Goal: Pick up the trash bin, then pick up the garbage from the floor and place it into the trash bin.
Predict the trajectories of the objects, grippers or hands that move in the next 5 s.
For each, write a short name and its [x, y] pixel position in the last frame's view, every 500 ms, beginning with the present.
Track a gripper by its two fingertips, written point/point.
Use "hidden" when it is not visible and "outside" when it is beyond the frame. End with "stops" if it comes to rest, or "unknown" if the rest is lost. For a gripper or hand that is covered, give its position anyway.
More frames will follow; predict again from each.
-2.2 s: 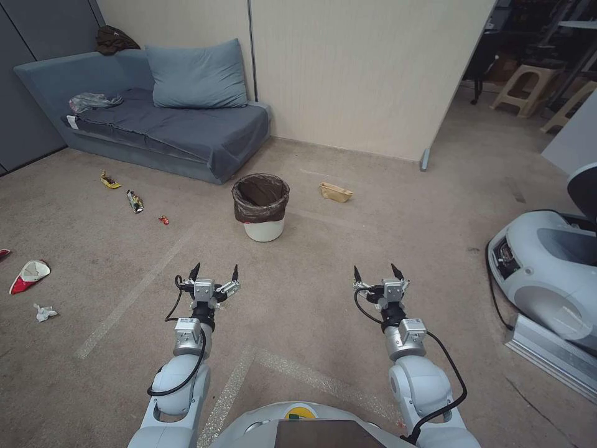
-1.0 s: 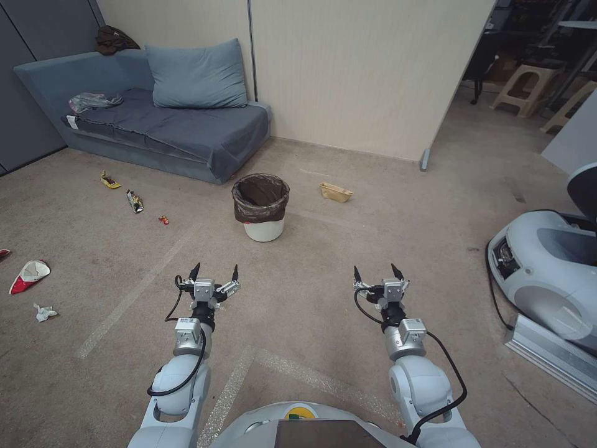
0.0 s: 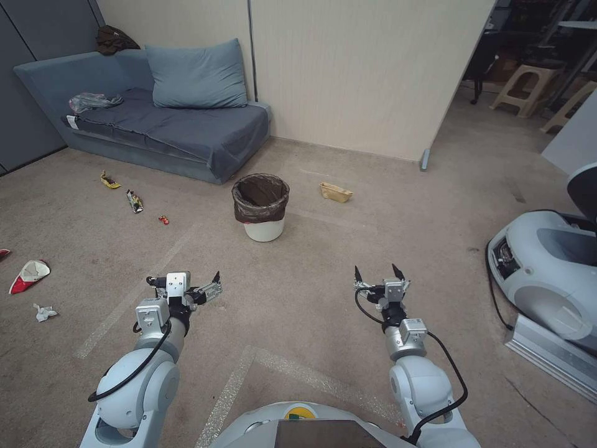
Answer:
white trash bin with dark liner: [261, 207] [261, 207] [261, 207] [260, 211] [259, 218] [258, 226] [256, 241] [253, 261] [249, 286] [246, 307] [245, 310]
brown paper bag: [336, 192] [336, 192] [336, 192] [336, 196] [337, 201] [340, 208] [342, 219] [345, 232] [349, 249] [353, 262] [354, 265]
robot's right gripper: [392, 265]/[356, 266] [436, 261]/[394, 253] [436, 261]/[394, 254] [433, 261]/[391, 255] stops

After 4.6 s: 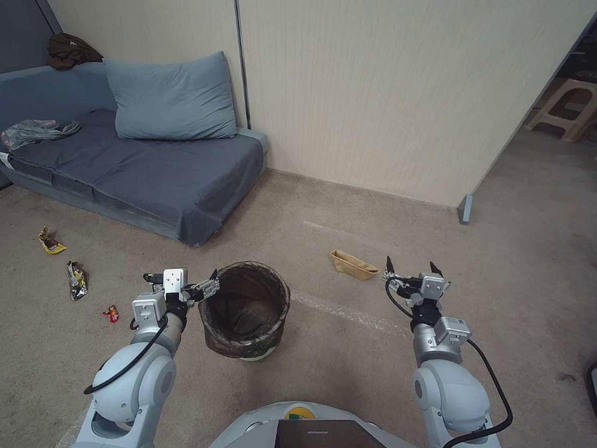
white trash bin with dark liner: [245, 311] [245, 310] [245, 309] [243, 309] [242, 309] [242, 294] [242, 279] [245, 272] stops
brown paper bag: [354, 265] [354, 265] [354, 264] [354, 265] [354, 265] [354, 265] [354, 264] [354, 264] [354, 265] [355, 272] [356, 279]
robot's left gripper: [177, 272]/[217, 268] [185, 275]/[221, 274] [192, 288]/[226, 285] [195, 297]/[227, 292] [208, 297]/[225, 295] [215, 292]/[217, 292] [206, 260]/[207, 260] [206, 237]/[206, 237] stops

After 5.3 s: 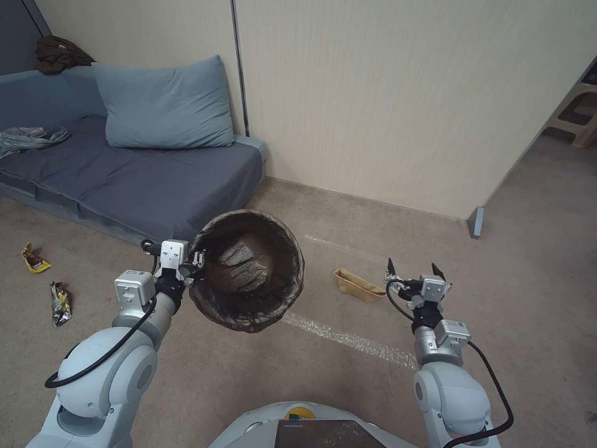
white trash bin with dark liner: [247, 271] [245, 269] [243, 267] [241, 265] [240, 265] [239, 265] [239, 265] [237, 264] stops
brown paper bag: [359, 287] [359, 293] [359, 293] [359, 293] [359, 293] [359, 293] [359, 293] [360, 294] [361, 295] [363, 296] [367, 297]
robot's left gripper: [206, 238]/[206, 238] [205, 236]/[205, 236] [201, 236]/[201, 236] [199, 234]/[199, 234] [199, 233]/[199, 233] [197, 234]/[197, 234] [197, 234]/[198, 234] [196, 234]/[196, 234] [193, 233]/[193, 233] stops
robot's right gripper: [433, 265]/[391, 259] [435, 258]/[393, 255] [416, 255]/[380, 256] [405, 269]/[373, 272] [385, 270]/[359, 279] [371, 276]/[347, 286] [374, 276]/[351, 287] [361, 277]/[339, 288] [355, 284]/[333, 295] [359, 286]/[337, 297] [359, 288]/[347, 293]

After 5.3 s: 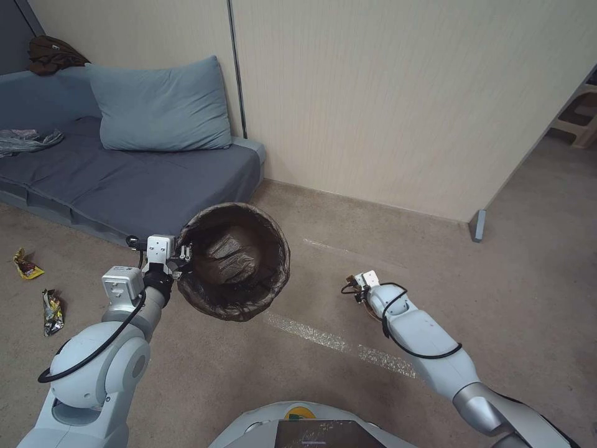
white trash bin with dark liner: [233, 261] [235, 265] [237, 268] [236, 268] [234, 268] [232, 267] [232, 267] [235, 268] [234, 268] [237, 273] [238, 274]
brown paper bag: [369, 298] [370, 259] [371, 221] [333, 223] [286, 237] [239, 250] [236, 257] [229, 277] [229, 278] [232, 284] [233, 285]
robot's left gripper: [191, 231]/[192, 231] [191, 232]/[191, 232] [196, 237]/[196, 237] [198, 243]/[198, 243] [192, 241]/[192, 241] [191, 240]/[191, 240] [191, 239]/[191, 239] [195, 240]/[196, 240] [194, 240]/[194, 240] [197, 245]/[197, 245] [201, 250]/[201, 250]
robot's right gripper: [360, 289]/[355, 291] [367, 275]/[365, 276] [369, 211]/[367, 212] [285, 184]/[283, 185] [219, 227]/[217, 229] [219, 241]/[213, 246] [231, 229]/[207, 246] [237, 195]/[203, 214] [444, 141]/[404, 141] [484, 238]/[434, 232] [471, 242]/[423, 237]

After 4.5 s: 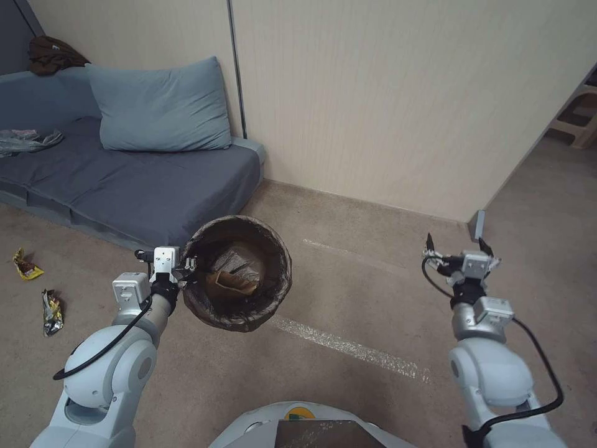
robot's right gripper: [484, 238]/[434, 232] [471, 242]/[423, 237] [465, 244]/[418, 238] [462, 242]/[416, 237] [459, 243]/[413, 238] [457, 244]/[412, 240] [457, 245]/[412, 241] stops

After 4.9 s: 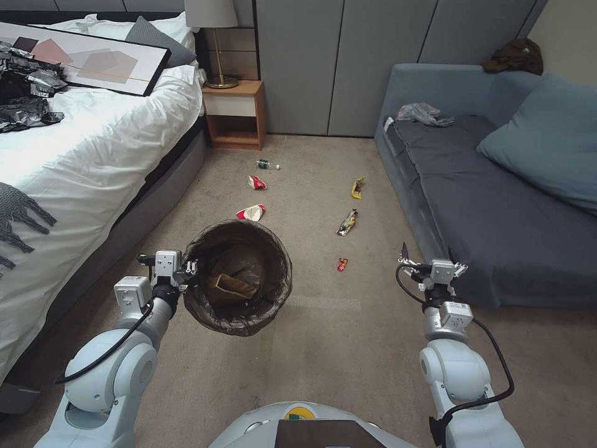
robot's right gripper: [454, 247]/[410, 242] [448, 246]/[405, 241] [447, 244]/[404, 239] [448, 244]/[405, 239] [447, 244]/[404, 240] [418, 271]/[382, 266] [383, 309]/[353, 301] [386, 331]/[355, 322] [381, 348]/[350, 338] [382, 357]/[351, 346] [383, 371]/[352, 358]

